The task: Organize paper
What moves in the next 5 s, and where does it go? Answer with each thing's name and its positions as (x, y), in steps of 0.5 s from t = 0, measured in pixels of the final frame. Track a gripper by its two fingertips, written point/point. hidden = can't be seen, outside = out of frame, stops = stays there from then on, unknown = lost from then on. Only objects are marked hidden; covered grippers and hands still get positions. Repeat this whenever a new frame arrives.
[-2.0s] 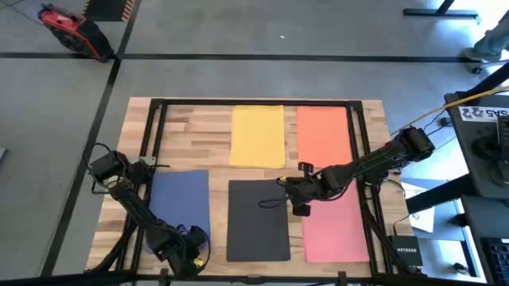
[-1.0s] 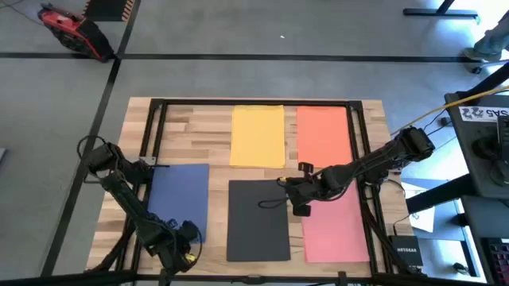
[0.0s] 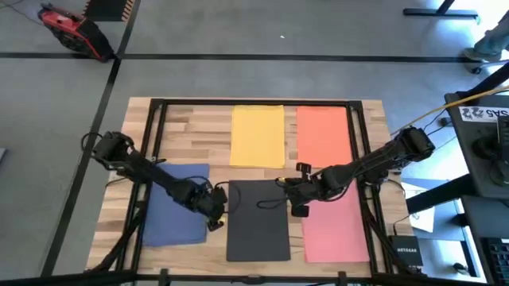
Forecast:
blue paper: (177, 204) (177, 204) (177, 204) (177, 204) (177, 204) (177, 204) (177, 202) (177, 198) (178, 195) (180, 190) (181, 188)
left gripper: (208, 218)/(208, 218) (206, 222)/(206, 222) (201, 224)/(201, 224) (184, 235)/(184, 235) (160, 245)/(160, 245) (155, 247)/(155, 247) (157, 244)/(157, 244) (160, 239)/(160, 239) (161, 235)/(161, 235) (163, 231)/(163, 231) (174, 228)/(174, 228)

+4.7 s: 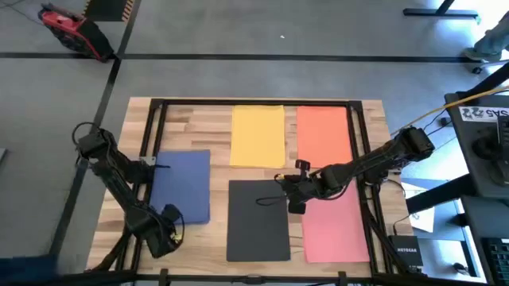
left gripper: (165, 229)/(165, 229) (181, 227)/(181, 227) (193, 226)/(193, 226) (190, 228)/(190, 228) (191, 227)/(191, 227) (195, 225)/(195, 225) (221, 211)/(221, 211) (204, 185)/(204, 185) (195, 181)/(195, 181) stops

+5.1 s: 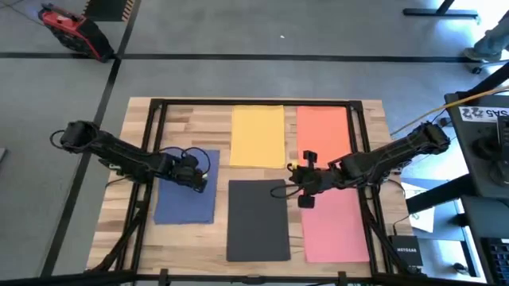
left gripper: (194, 184)/(194, 184) (198, 184)/(198, 184) (212, 184)/(212, 184) (231, 175)/(231, 175) (227, 172)/(227, 172) (209, 197)/(209, 197) (190, 217)/(190, 217) (171, 226)/(171, 226) (169, 228)/(169, 228) stops
right gripper: (301, 188)/(301, 188) (301, 186)/(301, 186) (301, 186)/(301, 186) (301, 184)/(301, 184) (305, 170)/(305, 170) (276, 157)/(276, 157) (245, 149)/(245, 149) (219, 152)/(219, 152) (215, 155)/(215, 155) stops

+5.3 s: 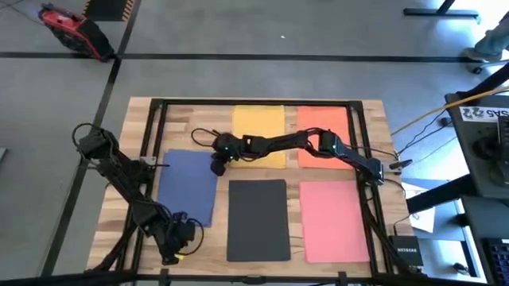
right gripper: (213, 157)/(213, 157) (208, 148)/(208, 148) (208, 146)/(208, 146) (209, 145)/(209, 145) (210, 145)/(210, 145) (208, 150)/(208, 150) (206, 146)/(206, 146) (202, 148)/(202, 148) (199, 150)/(199, 150) (204, 150)/(204, 150) (206, 153)/(206, 153)

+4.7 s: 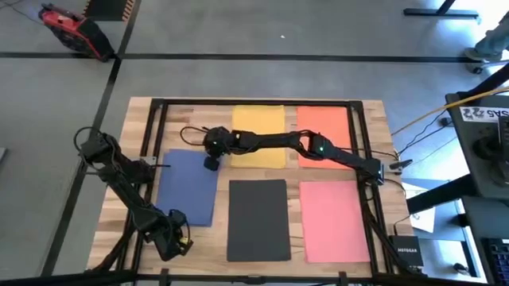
blue paper: (187, 188) (185, 191) (183, 195) stops
left gripper: (164, 229)/(164, 229) (164, 229)/(164, 229) (165, 230)/(165, 230) (168, 233)/(168, 233) (188, 231)/(188, 231) (216, 203)/(216, 203) (220, 192)/(220, 192) (219, 185)/(219, 185) (218, 178)/(218, 178) (217, 171)/(217, 171) (214, 170)/(214, 170)
right gripper: (207, 151)/(207, 151) (205, 154)/(205, 154) (203, 156)/(203, 156) (200, 156)/(200, 156) (207, 154)/(207, 154) (214, 148)/(214, 148) (266, 159)/(266, 159) (278, 159)/(278, 159) (289, 159)/(289, 159) (299, 160)/(299, 160) (299, 160)/(299, 160)

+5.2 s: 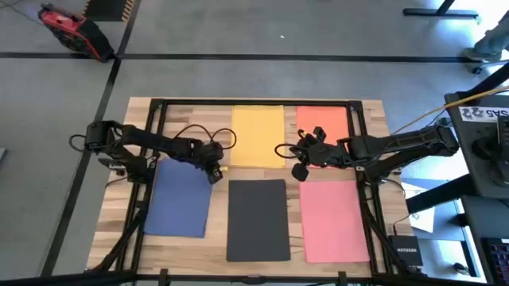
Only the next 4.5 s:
left gripper: (213, 170)/(213, 170) (211, 169)/(211, 169) (210, 168)/(210, 168) (209, 166)/(209, 166) (215, 160)/(215, 160) (220, 154)/(220, 154) (221, 149)/(221, 149) (204, 152)/(204, 152) (196, 155)/(196, 155) (195, 155)/(195, 155)
right gripper: (299, 160)/(299, 160) (299, 160)/(299, 160) (299, 160)/(299, 160) (300, 159)/(300, 159) (306, 155)/(306, 155) (312, 151)/(312, 151) (320, 147)/(320, 147) (331, 144)/(331, 144) (326, 149)/(326, 149) (320, 153)/(320, 153)

